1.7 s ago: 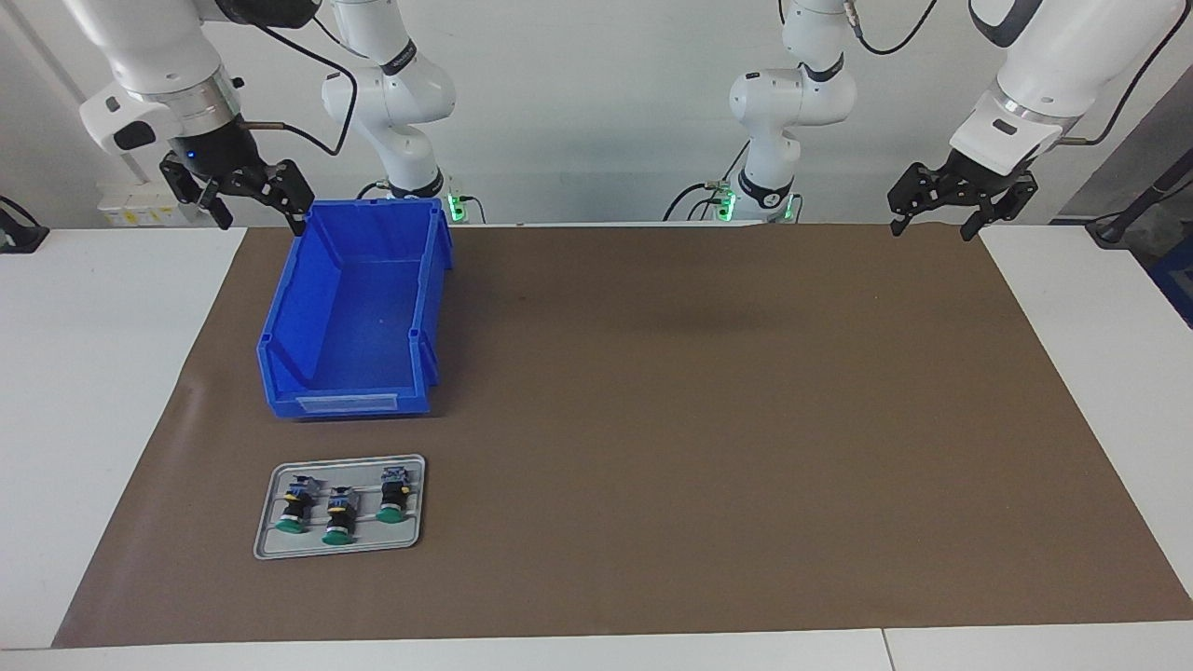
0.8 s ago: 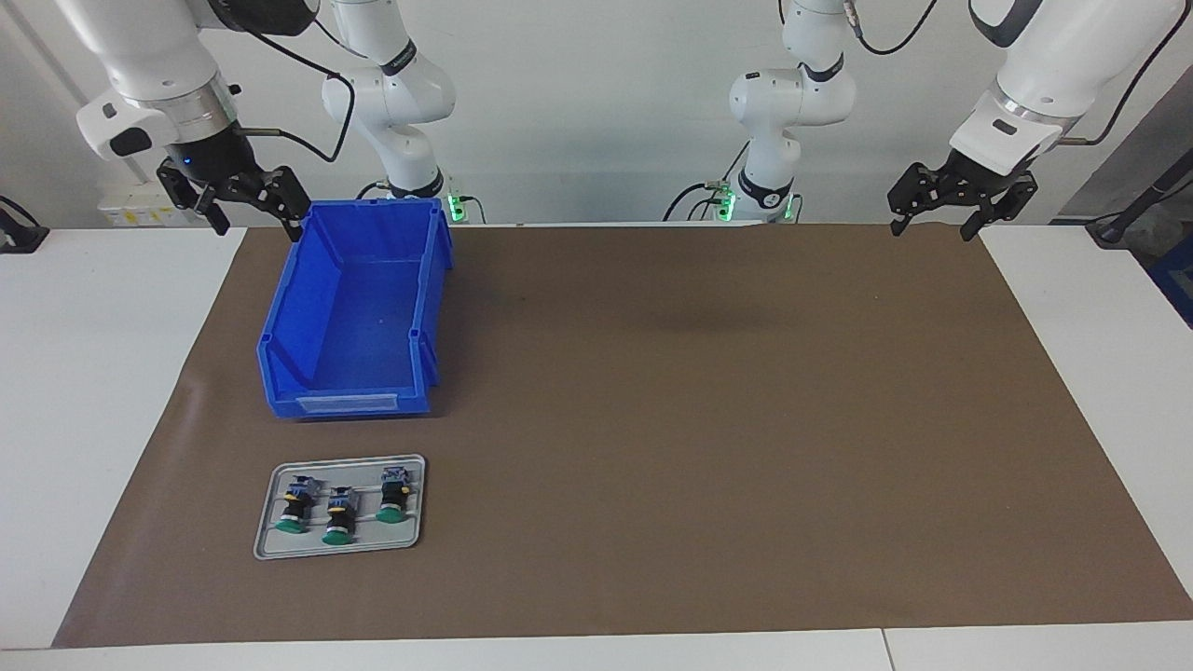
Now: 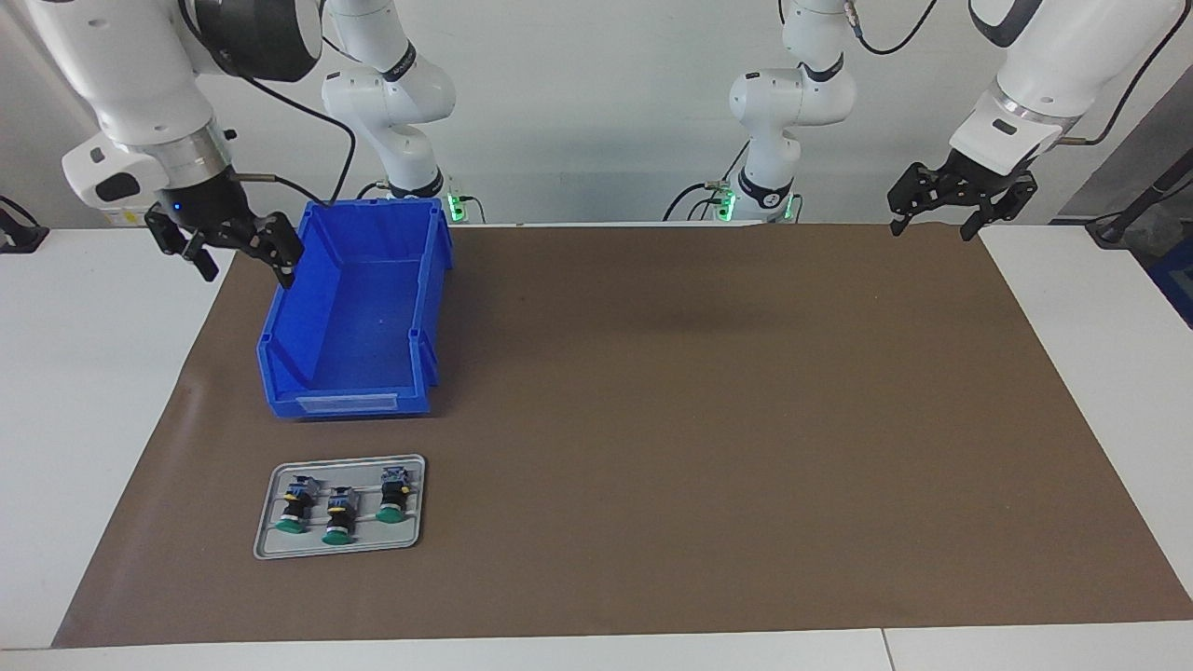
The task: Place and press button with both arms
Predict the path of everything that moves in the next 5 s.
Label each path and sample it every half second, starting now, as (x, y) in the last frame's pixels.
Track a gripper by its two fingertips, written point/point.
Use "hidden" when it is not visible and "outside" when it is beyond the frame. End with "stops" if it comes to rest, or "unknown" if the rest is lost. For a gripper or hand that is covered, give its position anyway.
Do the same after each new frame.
green-capped push button: (341, 516) (341, 516) (341, 516) (341, 516) (340, 517) (321, 511) (349, 470) (456, 417) (595, 385) (641, 383) (646, 385)
robot's right gripper: (215, 277)/(286, 284) (241, 424)/(310, 430) (282, 495)/(346, 497) (303, 516)/(361, 512) (320, 516)/(353, 513) (324, 513)/(346, 511) (311, 451)/(326, 463) (471, 404)/(477, 421) (608, 374)/(612, 388) (644, 378)/(648, 391) (645, 380)/(649, 393)

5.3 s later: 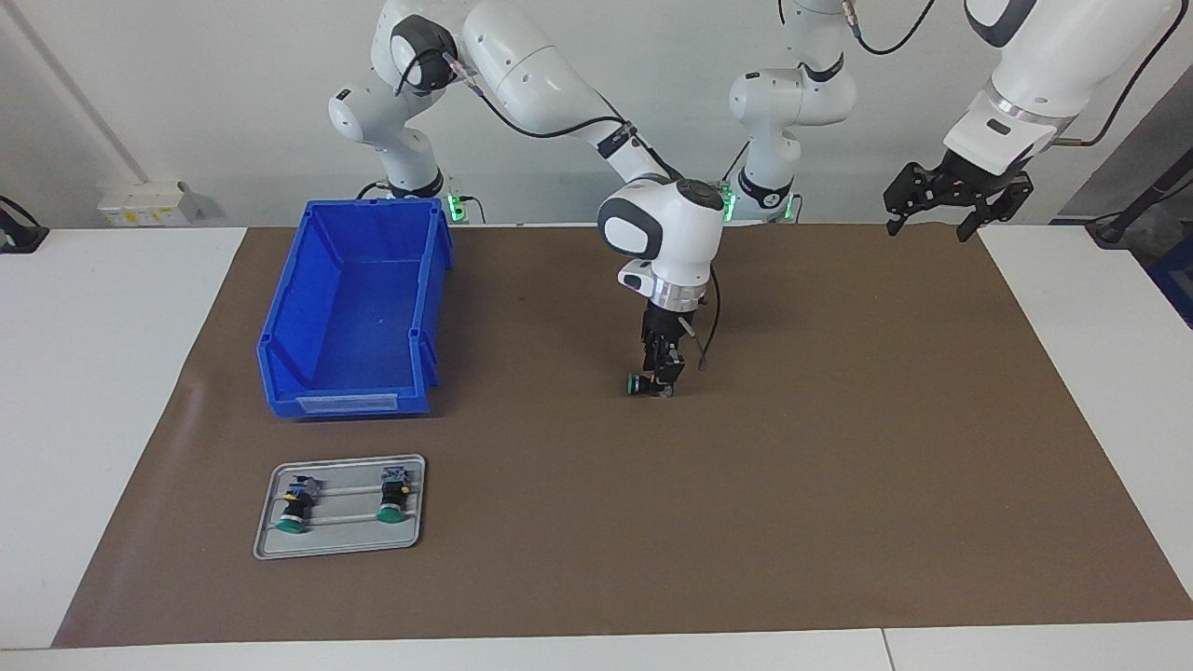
green-capped push button: (651, 386) (651, 386) (651, 386) (651, 386) (651, 386) (651, 386) (652, 386) (663, 387) (674, 389) (696, 390) (720, 391)
robot's left gripper: (896, 229)/(962, 234) (869, 232)/(938, 244) (795, 249)/(855, 280) (717, 291)/(754, 336) (667, 329)/(688, 374) (630, 364)/(644, 408) (628, 367)/(639, 406) (634, 378)/(641, 405) (646, 391)/(650, 406) (684, 388)/(693, 403) (707, 395)/(717, 411)
robot's right gripper: (649, 373)/(656, 390) (615, 355)/(636, 389) (477, 326)/(508, 362) (278, 284)/(330, 308) (215, 235)/(279, 245) (241, 233)/(307, 241) (244, 234)/(310, 239) (232, 241)/(300, 248) stops

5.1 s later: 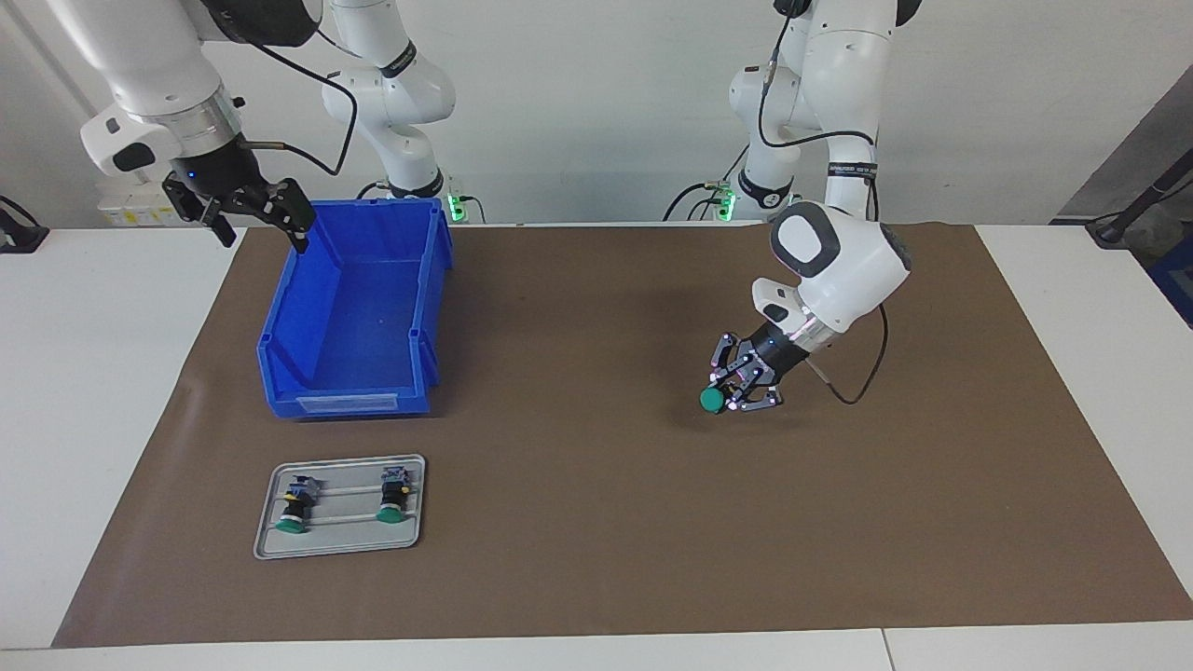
green-capped push button: (723, 391) (709, 386) (684, 371) (690, 361) (696, 350) (699, 352) stops
robot's left gripper: (707, 395)/(718, 411) (696, 389)/(707, 403) (674, 369)/(684, 382) (690, 350)/(699, 363) (690, 344)/(700, 357) (689, 337)/(705, 360) (694, 337)/(717, 367) (725, 335)/(746, 367) (754, 323)/(775, 358) (748, 324)/(758, 338) (733, 334)/(733, 334)

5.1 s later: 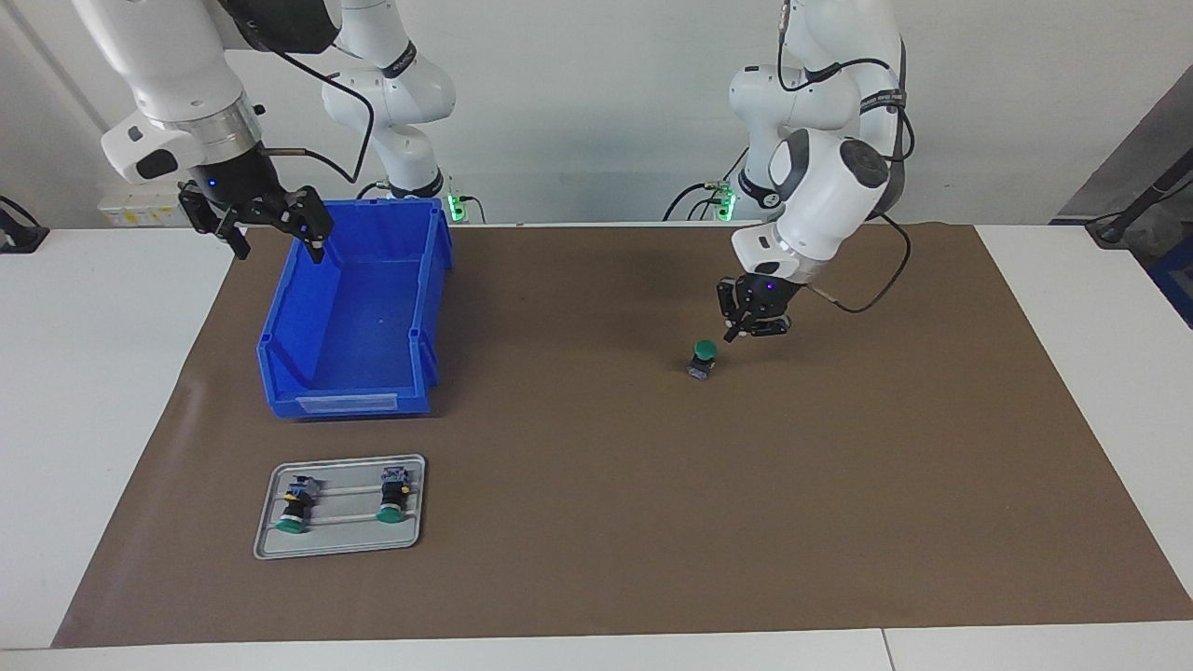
robot's left gripper: (729, 337)/(729, 337) (714, 344)/(715, 345) (704, 352)/(704, 352) (720, 335)/(721, 335) (777, 322)/(813, 333) (862, 280)/(922, 288) (906, 245)/(972, 252) stops
robot's right gripper: (247, 254)/(317, 258) (247, 254)/(317, 258) (242, 254)/(311, 258) (241, 255)/(310, 260) (297, 261)/(367, 263) (498, 322)/(559, 331) (643, 376)/(697, 389) (684, 351)/(736, 361) (676, 356)/(723, 365) (680, 350)/(716, 356) (689, 354)/(708, 357)

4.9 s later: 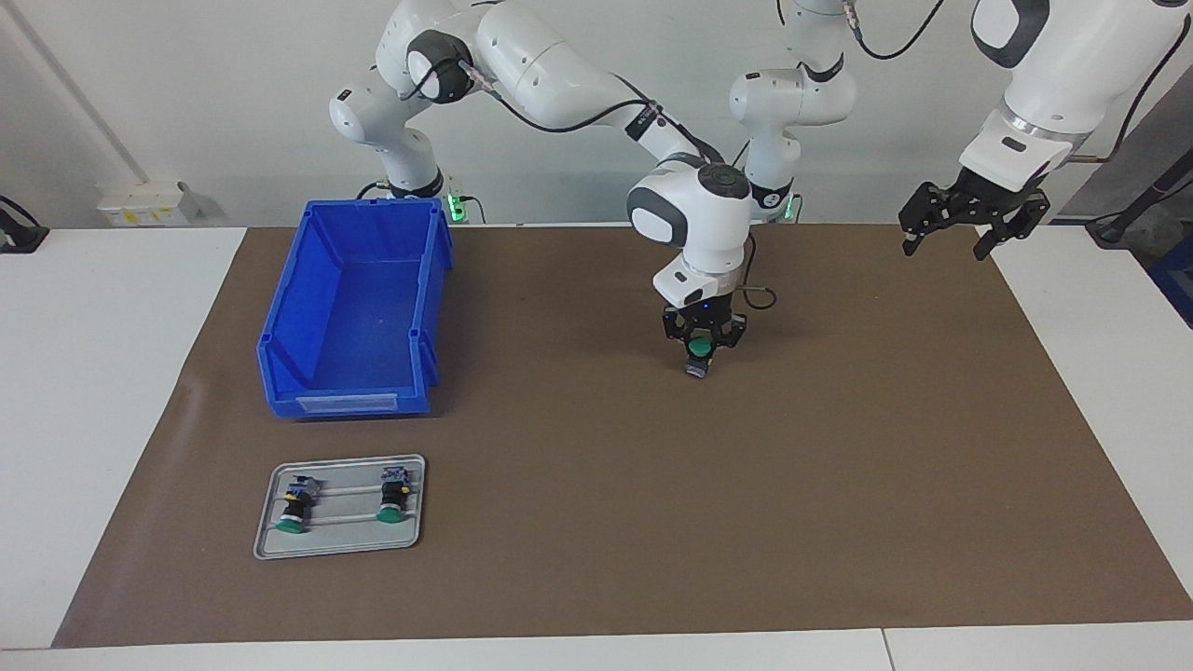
green-capped push button: (699, 358) (672, 360) (500, 337) (351, 336) (349, 341) (360, 349) stops
robot's right gripper: (690, 354)/(708, 357) (669, 357)/(688, 361) (483, 331)/(507, 335) (331, 326)/(355, 327) (341, 338)/(360, 339) (353, 345)/(371, 345) (342, 345)/(379, 346) (309, 330)/(364, 331) (256, 274)/(321, 274) (219, 227)/(290, 230) (217, 235)/(289, 241)

